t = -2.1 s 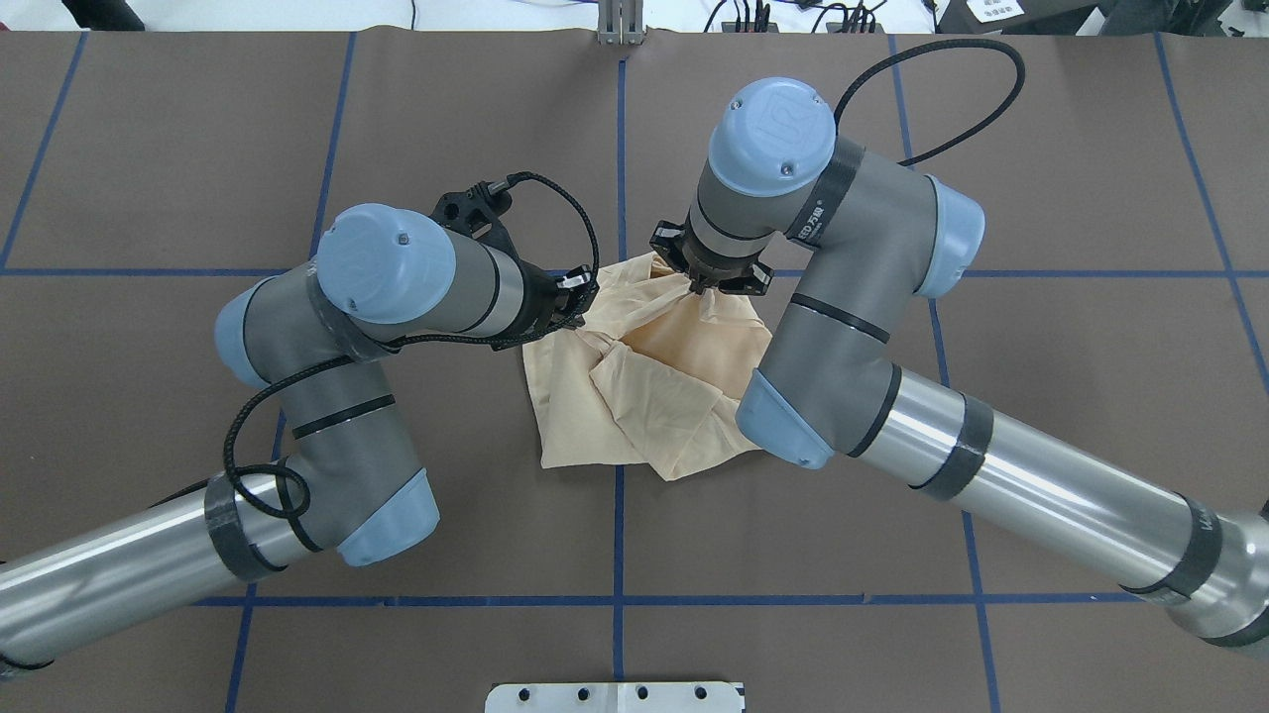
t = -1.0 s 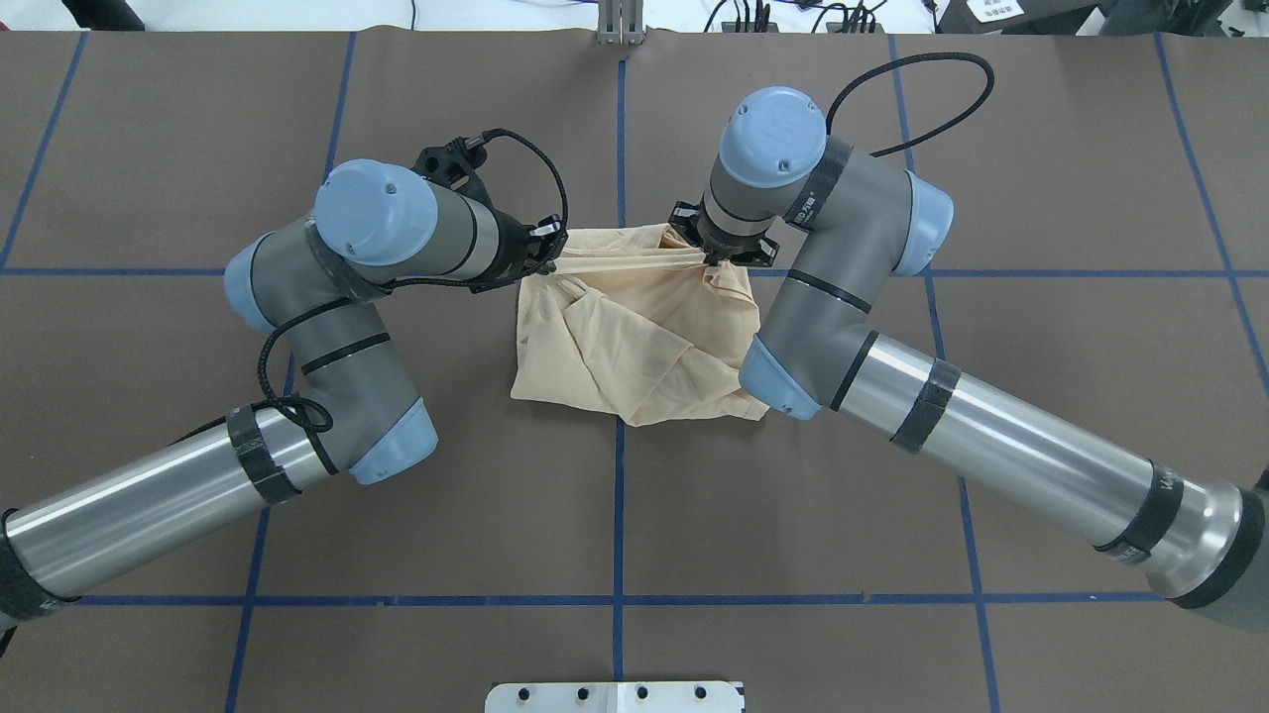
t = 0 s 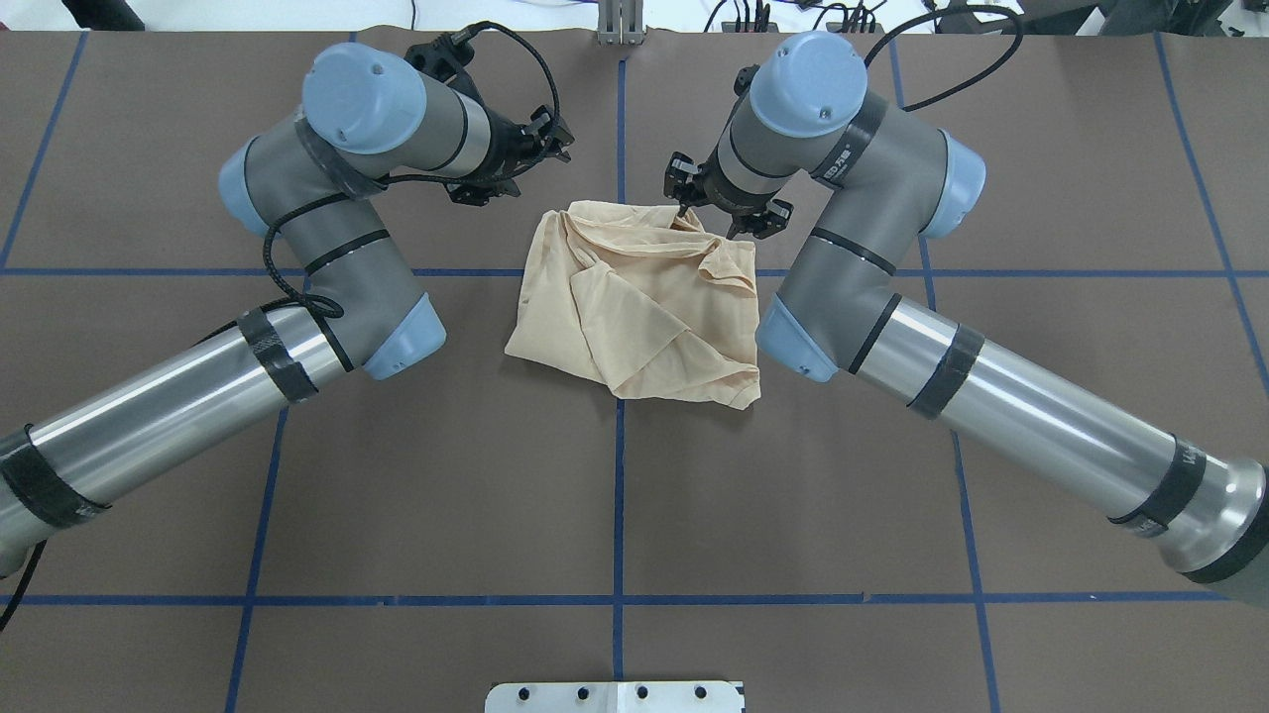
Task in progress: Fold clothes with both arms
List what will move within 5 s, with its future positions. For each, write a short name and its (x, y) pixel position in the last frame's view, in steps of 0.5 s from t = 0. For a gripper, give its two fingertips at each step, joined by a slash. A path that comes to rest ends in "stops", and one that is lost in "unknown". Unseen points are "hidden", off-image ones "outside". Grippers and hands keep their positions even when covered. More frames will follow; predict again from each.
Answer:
robot's left gripper: (519, 185)/(560, 158) (438, 198)/(498, 162) (401, 214)/(462, 179) (393, 220)/(455, 185) (393, 221)/(455, 187) (394, 222)/(456, 188) (396, 222)/(458, 188) (403, 220)/(465, 185) (404, 220)/(466, 186) (404, 220)/(466, 185) (378, 214)/(444, 189)
robot's right gripper: (684, 212)/(726, 232) (635, 225)/(704, 254) (577, 342)/(649, 335) (583, 367)/(640, 347) (604, 378)/(641, 362) (621, 371)/(622, 371) (628, 345)/(630, 344) (677, 252)/(679, 251) (704, 230)/(716, 226) (706, 218)/(763, 200) (762, 177)/(834, 164)

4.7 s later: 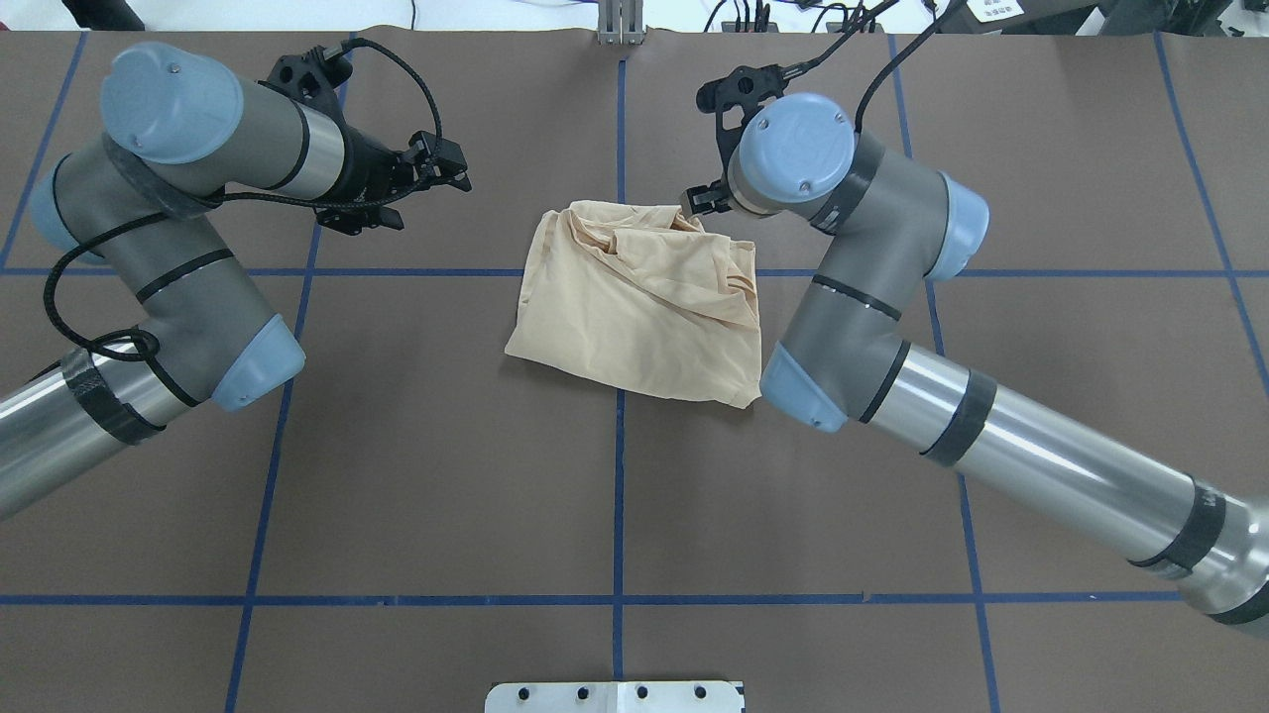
robot's left gripper: (403, 218)/(465, 184) (338, 216)/(406, 201) (145, 178)/(221, 187) outside outside outside outside outside stops
robot's right gripper: (708, 206)/(778, 186) (826, 153)/(899, 141) (1038, 139)/(1113, 110) (1260, 173)/outside outside outside outside outside outside outside outside

